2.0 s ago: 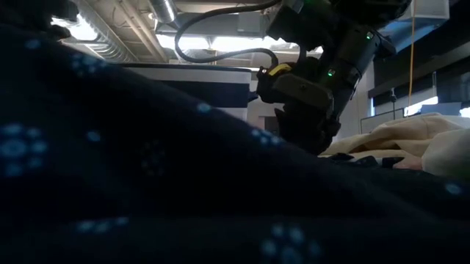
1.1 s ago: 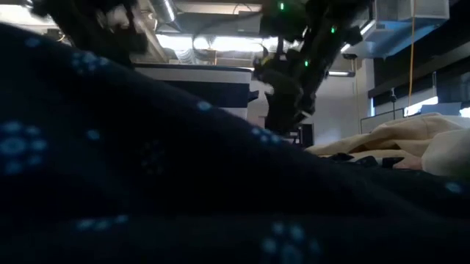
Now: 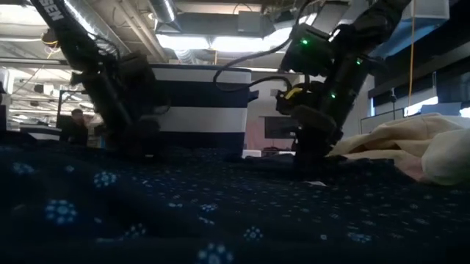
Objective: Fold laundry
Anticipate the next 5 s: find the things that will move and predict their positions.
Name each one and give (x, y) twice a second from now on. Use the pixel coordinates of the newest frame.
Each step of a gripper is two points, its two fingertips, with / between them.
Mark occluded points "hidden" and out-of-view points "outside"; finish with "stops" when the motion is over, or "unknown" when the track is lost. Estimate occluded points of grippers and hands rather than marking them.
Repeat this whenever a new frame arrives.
left gripper: (141, 160)/(151, 158) (147, 115)/(155, 112) (98, 122)/(105, 120) (73, 171)/(87, 169) (62, 169)/(76, 168) (76, 134)/(86, 132) (112, 90)/(119, 87) (113, 106)/(120, 103) (106, 123)/(113, 121) (63, 153)/(73, 151) (34, 170)/(47, 169)
right gripper: (298, 172)/(307, 175) (250, 108)/(254, 112) (269, 103)/(274, 108) (286, 182)/(297, 185) (295, 174)/(305, 177) (299, 147)/(308, 150) (309, 123)/(314, 127) (332, 143)/(338, 146) (307, 140)/(312, 143) (263, 134)/(269, 138) (287, 162)/(295, 165)

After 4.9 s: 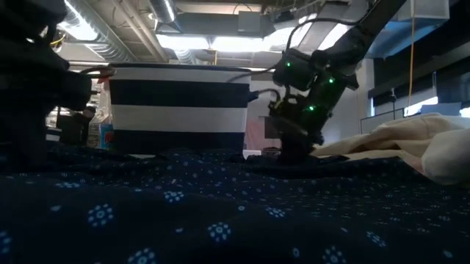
navy floral patterned garment: (228, 206) (230, 208) (229, 208) (229, 208) (225, 208) (195, 206) (187, 205) (187, 205) (187, 205) (193, 204) (199, 202)
left gripper: (26, 171)/(39, 169) (65, 167)/(78, 166) (69, 153)/(80, 152) outside outside outside (46, 79)/(107, 89) (110, 115)/(162, 105) (190, 159)/(229, 126) (246, 183)/(309, 157) (296, 202)/(391, 191)
right gripper: (282, 161)/(290, 164) (305, 164)/(314, 167) (281, 142)/(288, 145) (271, 158)/(279, 160) (274, 160)/(282, 163) (268, 120)/(276, 125) (316, 83)/(328, 115) (338, 108)/(349, 132) (348, 148)/(358, 154) (331, 137)/(340, 140) (307, 114)/(316, 117)

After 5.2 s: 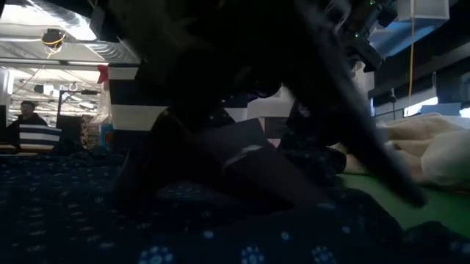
navy floral patterned garment: (202, 202) (245, 171) (159, 127) (145, 107) (126, 123) (117, 138) (114, 149) (115, 158) (117, 162) (121, 164) (135, 168)
left gripper: (316, 209)/(424, 204) (203, 99)/(245, 95) outside outside outside outside outside outside outside (0, 147)/(9, 144) (13, 154)/(27, 148)
right gripper: (297, 105)/(306, 108) (318, 65)/(326, 67) (319, 79)/(325, 82) (316, 66)/(323, 69) (251, 67)/(257, 72) (187, 79)/(193, 84) (148, 75)/(151, 97) (156, 68)/(165, 104) (194, 105)/(212, 119) (243, 151)/(251, 153) (287, 158)/(295, 162)

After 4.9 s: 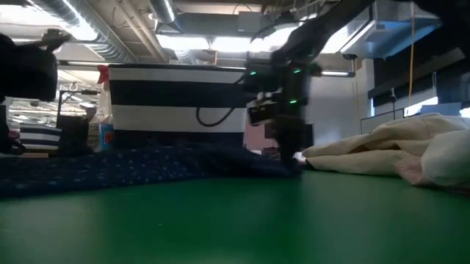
navy floral patterned garment: (132, 168) (148, 169) (164, 170) (176, 171) (176, 171) (176, 171) (178, 168) (186, 151) (185, 142) (178, 139) (172, 136)
left gripper: (0, 160)/(9, 158) (66, 130)/(101, 110) (133, 100)/(193, 62) (184, 83)/(260, 42) (181, 116)/(223, 120) (189, 141)/(199, 139) (176, 140)/(186, 139) (181, 69)/(191, 66) (179, 36)/(189, 33) (171, 28)/(181, 26) (165, 21)/(175, 19)
right gripper: (283, 164)/(291, 166) (304, 134)/(312, 146) (324, 105)/(333, 125) (340, 80)/(350, 108) (338, 85)/(347, 109) (335, 107)/(339, 110) (333, 103)/(337, 111) (329, 91)/(342, 118) (327, 102)/(343, 130) (327, 128)/(343, 145) (325, 149)/(340, 157)

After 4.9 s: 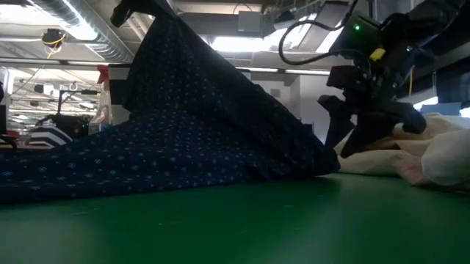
navy floral patterned garment: (173, 136) (167, 135) (164, 132) (158, 146) (152, 156) (145, 163) (140, 169) (140, 169) (140, 169) (135, 162) (134, 162)
left gripper: (165, 22)/(175, 20) (164, 17)/(174, 15) (139, 29)/(149, 27) (117, 72)/(127, 69) (109, 88)/(118, 86) (110, 87)/(119, 85) (106, 88)/(118, 86) (84, 135)/(105, 131) (92, 153)/(104, 150) (107, 125)/(115, 123) (90, 117)/(101, 116)
right gripper: (326, 149)/(343, 157) (320, 151)/(329, 156) (320, 115)/(326, 119) (313, 125)/(319, 129) (308, 133)/(314, 136) (305, 139)/(311, 143) (301, 144)/(307, 147) stops

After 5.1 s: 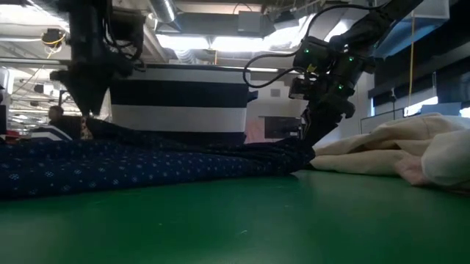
navy floral patterned garment: (134, 163) (134, 163) (134, 164) (134, 164) (139, 168) (138, 172) (138, 172) (125, 159) (121, 159) stops
left gripper: (85, 117)/(97, 116) (89, 68)/(96, 68) (26, 73)/(34, 74) (0, 155)/(6, 153) (15, 148)/(21, 146) (71, 126)/(80, 124) (93, 153)/(104, 152) (88, 118)/(99, 116) (50, 114)/(61, 113) (8, 89)/(14, 86) (0, 106)/(4, 100)
right gripper: (302, 146)/(308, 149) (304, 140)/(310, 145) (273, 96)/(278, 109) (216, 150)/(224, 155) (246, 146)/(253, 150) (248, 109)/(253, 114) (244, 74)/(249, 88) (244, 72)/(250, 85) (243, 71)/(250, 85) (241, 71)/(249, 85) (238, 68)/(247, 83)

